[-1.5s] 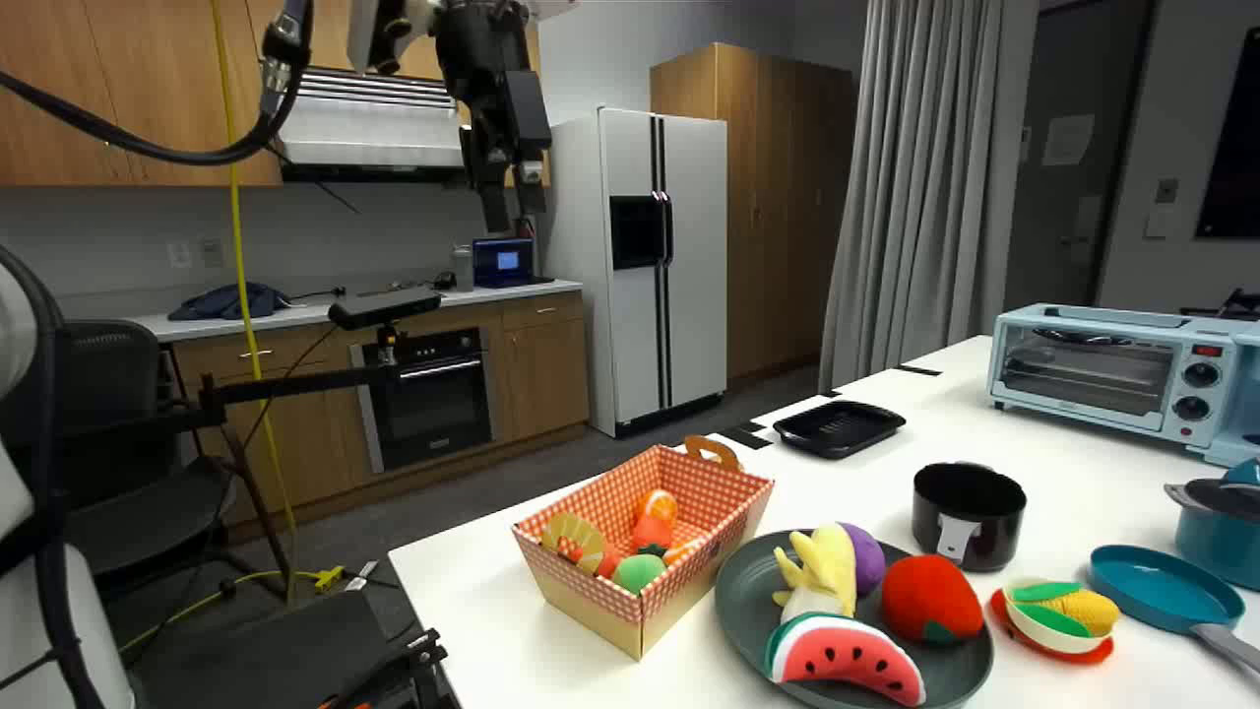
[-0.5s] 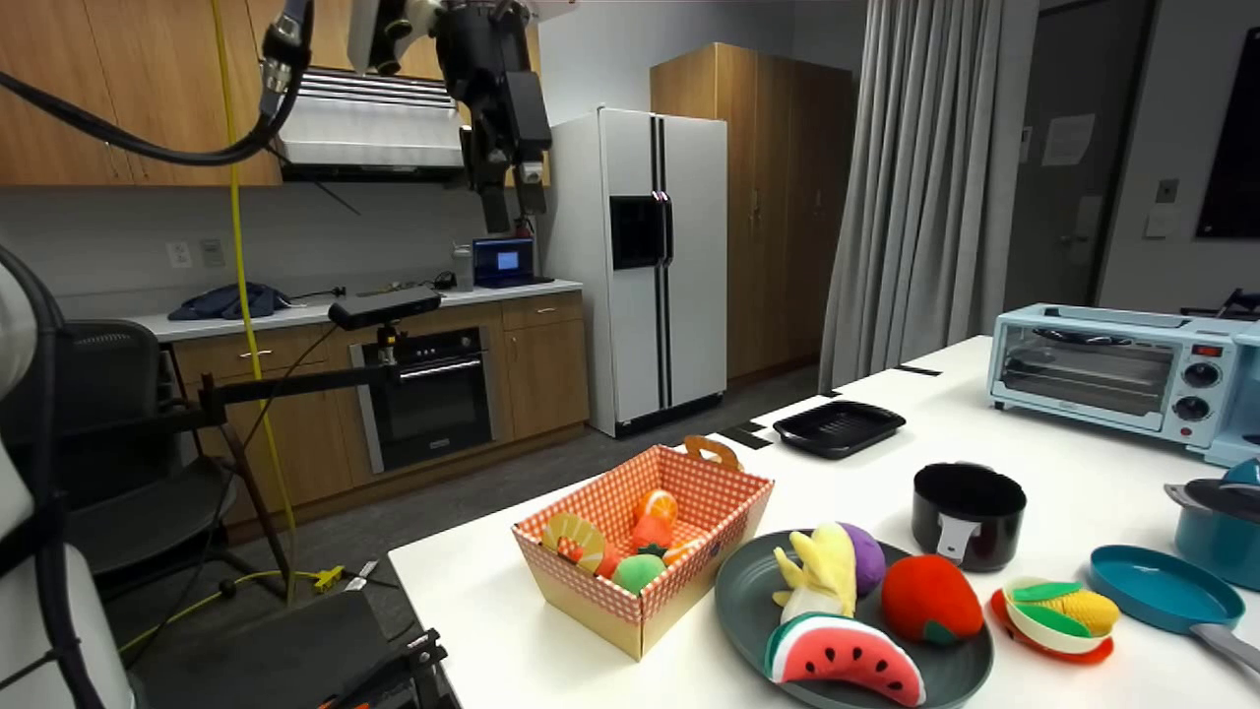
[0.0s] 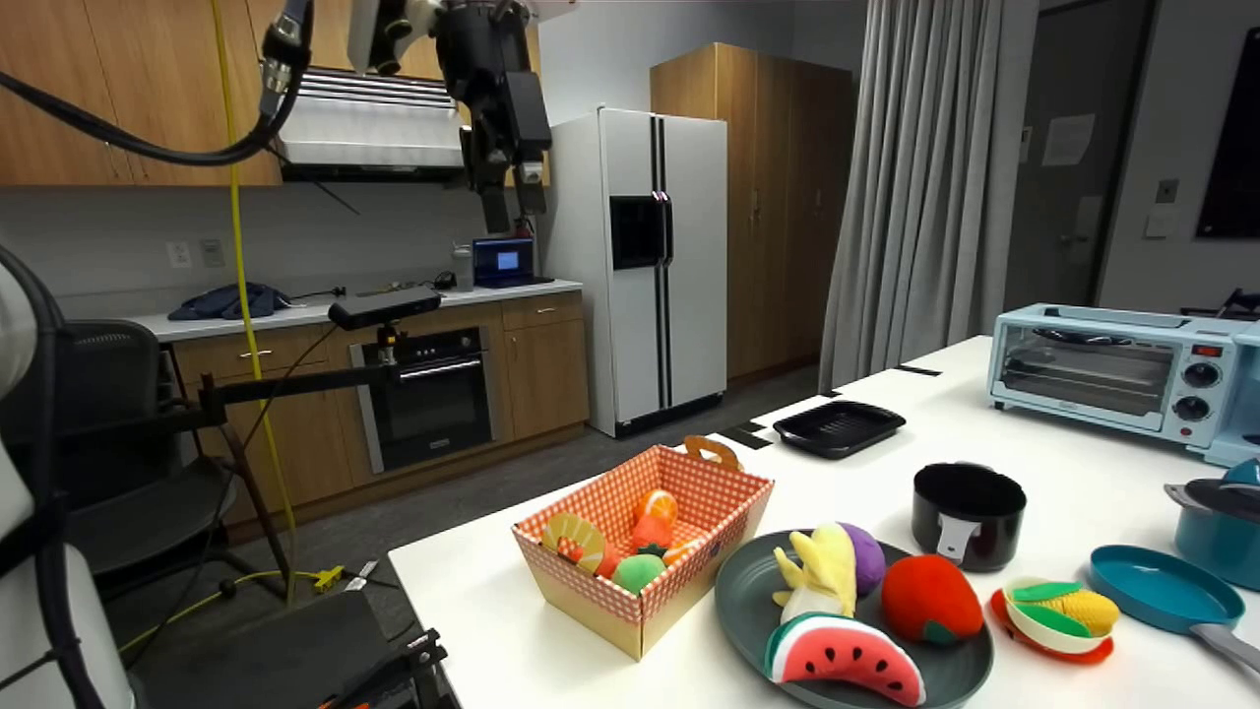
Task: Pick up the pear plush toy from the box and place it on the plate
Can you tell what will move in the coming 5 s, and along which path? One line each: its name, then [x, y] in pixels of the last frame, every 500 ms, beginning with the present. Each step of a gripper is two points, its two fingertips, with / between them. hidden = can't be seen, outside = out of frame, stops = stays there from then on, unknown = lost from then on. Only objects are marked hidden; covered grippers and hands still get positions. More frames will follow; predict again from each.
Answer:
gripper: [536, 212]/[504, 230] [537, 239]/[503, 254] [551, 283]/[512, 290] [589, 331]/[543, 328] [606, 383]/[553, 372] [612, 418]/[553, 404] [608, 423]/[547, 408] [606, 456]/[544, 439] [631, 495]/[567, 476] [661, 521]/[593, 501] [681, 547]/[613, 526]

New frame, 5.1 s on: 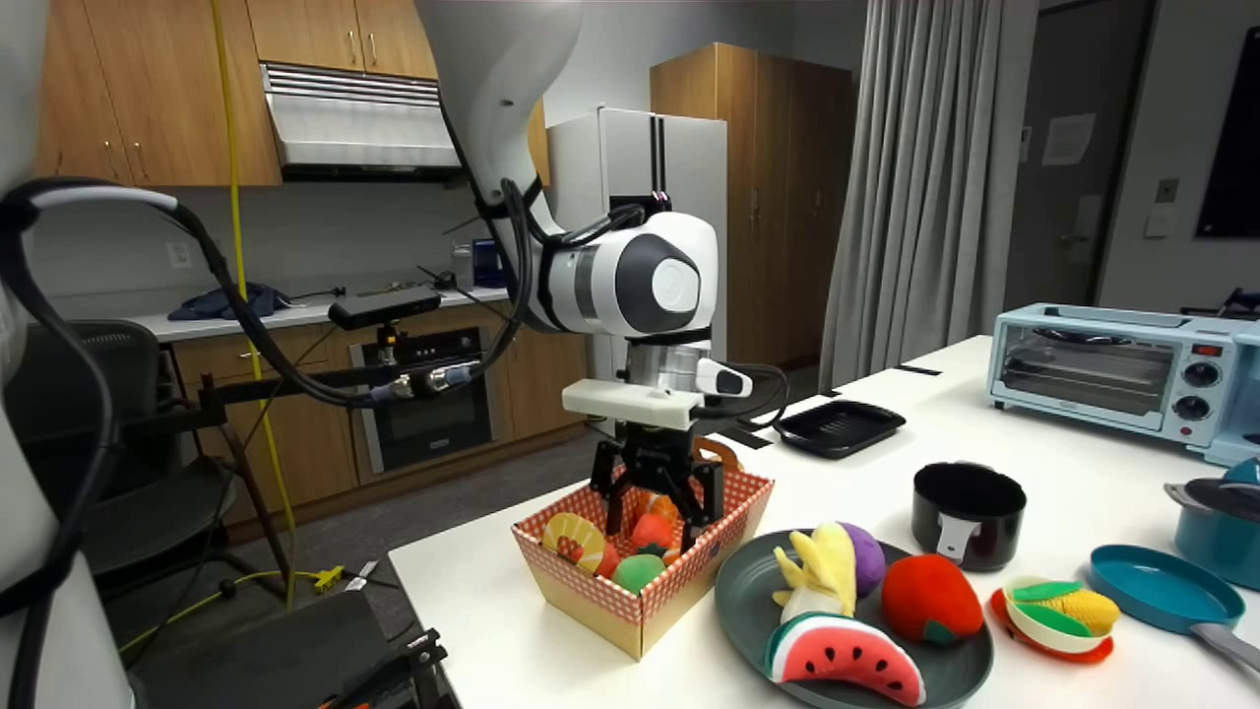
green pear plush toy: [640, 579] [643, 580] [645, 580] [647, 581] [637, 580] [631, 576] [638, 550] [664, 505] [714, 464] [766, 480] [792, 503]
gripper: [685, 557]/[617, 535] [697, 573]/[627, 551] [696, 573]/[627, 551] [684, 572]/[618, 550] [669, 587]/[611, 565] [649, 594]/[625, 584] [651, 566]/[639, 563] [671, 505]/[660, 502] [728, 466]/[716, 463] [801, 488]/[787, 486] [813, 509]/[798, 507]

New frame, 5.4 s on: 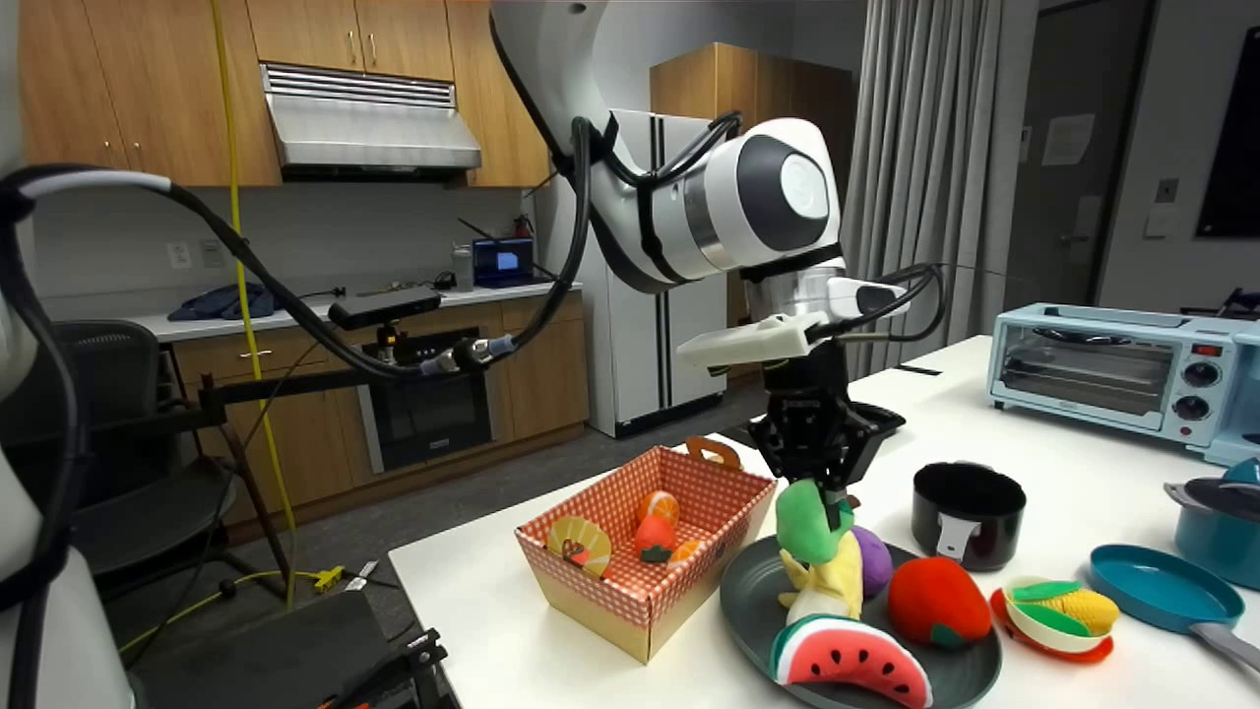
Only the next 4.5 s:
green pear plush toy: [811, 522] [839, 518] [841, 522] [846, 537] [870, 587] stops
gripper: [830, 528]/[815, 525] [860, 524]/[846, 521] [863, 527]/[844, 524] [881, 518]/[821, 510] [884, 511]/[812, 503] [879, 497]/[808, 491] [876, 498]/[806, 492] [852, 484]/[786, 482] [833, 460]/[768, 465] [805, 451]/[744, 456]

